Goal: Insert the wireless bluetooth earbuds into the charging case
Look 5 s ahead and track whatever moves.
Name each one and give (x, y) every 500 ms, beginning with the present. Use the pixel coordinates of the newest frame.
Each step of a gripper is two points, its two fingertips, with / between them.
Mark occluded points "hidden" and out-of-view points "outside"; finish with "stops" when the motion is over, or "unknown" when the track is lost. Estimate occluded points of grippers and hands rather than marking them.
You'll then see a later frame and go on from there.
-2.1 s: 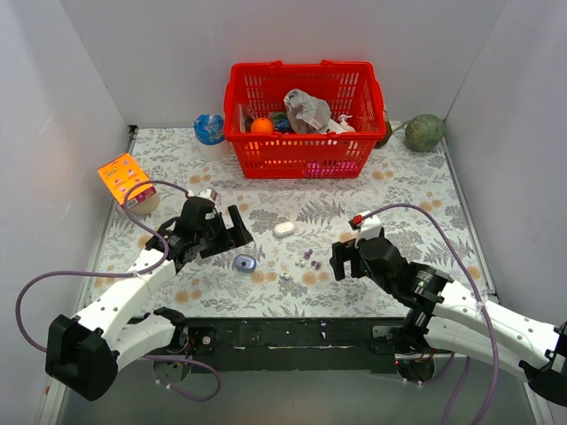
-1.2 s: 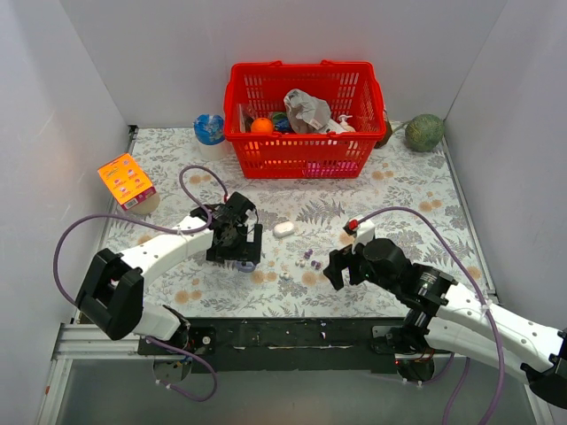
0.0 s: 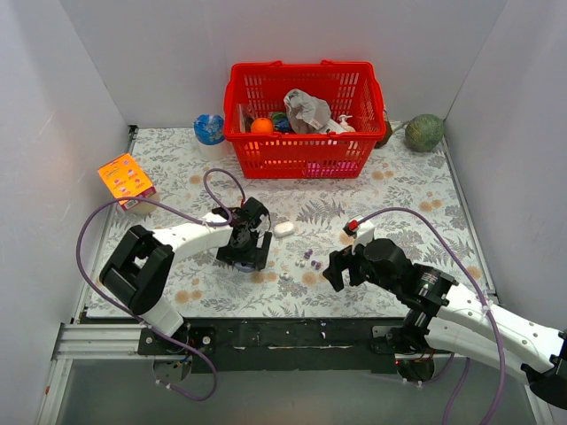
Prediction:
purple charging case: (245, 263) (246, 263) (252, 261) (268, 252) (278, 246) (280, 250) stops
robot's left gripper: (231, 264)/(259, 268) (237, 266)/(258, 269) (242, 253)/(263, 256) (269, 236)/(284, 250) (278, 238)/(289, 258) stops
robot's right gripper: (324, 272)/(347, 258) (325, 272)/(347, 258) (326, 266)/(349, 254) (308, 233)/(334, 219) (291, 243)/(316, 230) (278, 251)/(300, 239) (279, 253)/(301, 241) (284, 249)/(306, 239) (288, 246)/(310, 237) (295, 244)/(317, 235) (288, 245)/(302, 238)

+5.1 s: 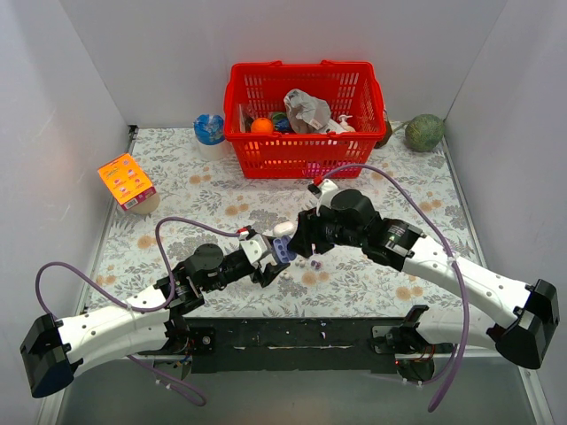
purple charging case: (283, 250) (284, 247) (291, 241) (309, 238) (307, 254) (304, 256) (304, 256) (305, 254) (286, 253) (260, 251) (259, 253)
robot's left gripper: (278, 241)/(290, 262) (278, 240)/(290, 262) (271, 228)/(292, 256) (281, 236)/(298, 267) (300, 244)/(308, 276) (306, 252)/(310, 275) (310, 254)/(313, 272) (311, 260)/(312, 271) (304, 256)/(306, 267) (271, 254)/(275, 263) (269, 258)/(273, 266)
robot's right gripper: (288, 245)/(301, 238) (288, 245)/(292, 242) (296, 234)/(296, 234) (316, 229)/(316, 229) (312, 242)/(312, 242) (308, 244)/(308, 244) (308, 244)/(308, 244) (308, 244)/(308, 244) (304, 242)/(316, 223) (325, 256)/(335, 249) (317, 265)/(326, 257)

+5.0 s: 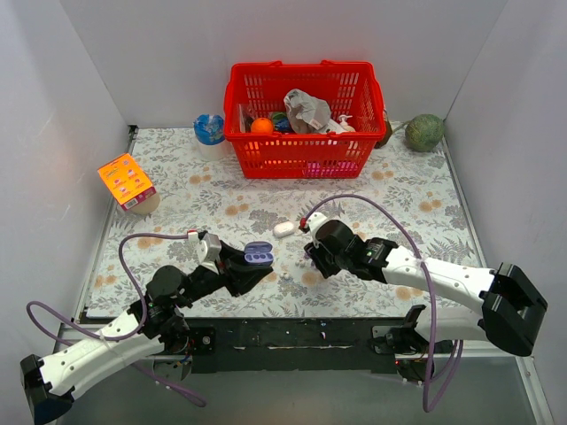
purple charging case: (259, 253) (259, 253) (260, 253) (260, 253) (260, 253) (261, 253) (290, 260) (298, 260) (298, 260) (297, 258) (297, 255)
purple earbud: (315, 264) hidden hidden hidden hidden (308, 237) (314, 246) (312, 259) (306, 262) stops
robot's left gripper: (268, 258)/(273, 266) (268, 258)/(272, 266) (269, 259)/(273, 267) (269, 259)/(274, 267) (269, 259)/(274, 267) (271, 257)/(274, 265) (299, 270)/(300, 279) (306, 269)/(304, 279) (304, 270)/(302, 280) (305, 268)/(303, 278) (305, 264)/(303, 274)
robot's right gripper: (317, 265)/(326, 257) (314, 262)/(321, 255) (313, 263)/(318, 258) (313, 263)/(317, 259) (315, 263)/(315, 263) (309, 235)/(309, 235) (322, 247)/(322, 247) (315, 258)/(315, 258) (308, 261)/(308, 261) (306, 260)/(306, 260) (304, 259)/(304, 259)

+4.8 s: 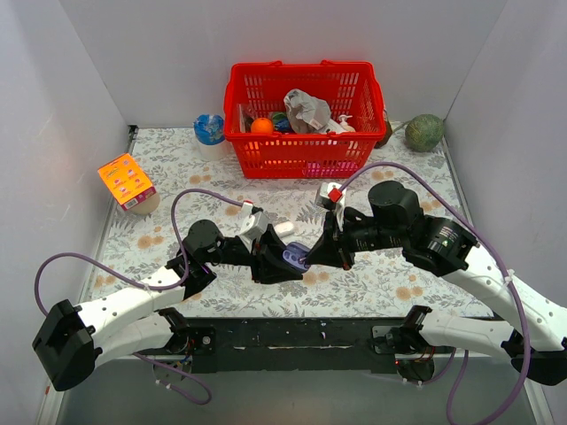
purple charging case: (297, 256) (296, 253) (289, 254) (270, 258) (256, 257) stops
purple earbud: (302, 260) (301, 258) (295, 260) (277, 263) (263, 262) stops
robot's left gripper: (305, 266)/(303, 276) (304, 263)/(303, 273) (302, 258)/(302, 269) (278, 264)/(279, 275) (266, 261)/(268, 271) stops
robot's right gripper: (305, 259)/(305, 259) (303, 258)/(304, 257) (309, 252)/(313, 241) (323, 263)/(330, 257) (309, 245)/(321, 244) (308, 248)/(319, 246) (314, 249)/(319, 242) (310, 255)/(312, 249) (308, 254)/(310, 250) (307, 253)/(307, 252) (306, 254)/(306, 254)

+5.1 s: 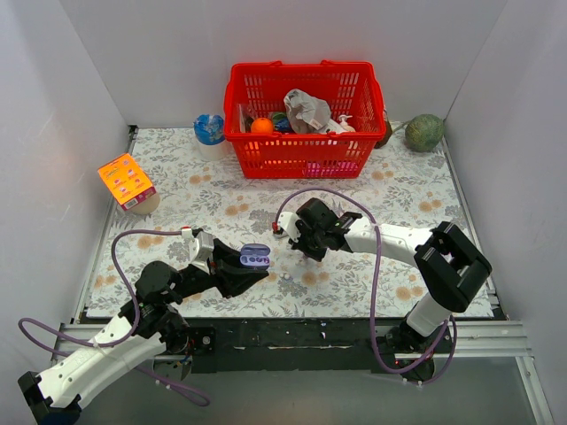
purple earbud: (307, 254) (307, 254) hidden hidden hidden hidden (295, 254) (295, 253) hidden hidden (296, 255)
robot's right gripper: (306, 254)/(306, 254) (306, 253)/(307, 251) (305, 253)/(309, 245) (304, 256)/(309, 244) (305, 254)/(308, 248) (305, 253)/(306, 251) (304, 257)/(307, 249) (292, 252)/(295, 245) (291, 254)/(293, 248) stops

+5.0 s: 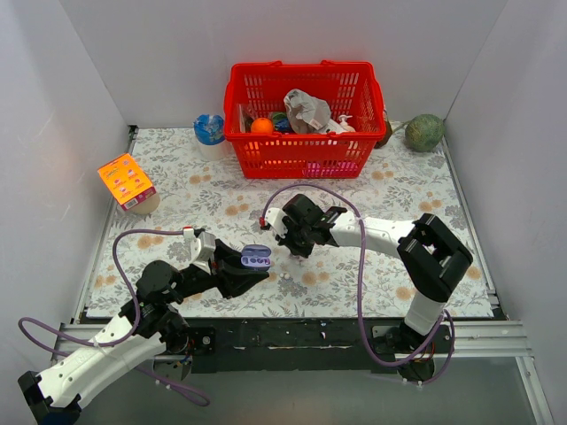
purple charging case: (256, 257) (259, 255) (278, 254) (293, 258) (298, 260) stops
purple earbud: (263, 261) (266, 260) (285, 261) (298, 265) (302, 267) hidden (303, 267) stops
purple earbud: (296, 255) (297, 244) (311, 239) (313, 252) (302, 261) (294, 263) (295, 258) stops
robot's left gripper: (266, 262)/(269, 271) (267, 261)/(270, 271) (285, 258)/(287, 267) (305, 264)/(304, 274) stops
robot's right gripper: (293, 252)/(293, 252) (298, 244)/(298, 244) (321, 231)/(321, 231) (315, 252)/(315, 252) (305, 257)/(305, 257) (295, 262)/(295, 262) (297, 253)/(297, 253) stops

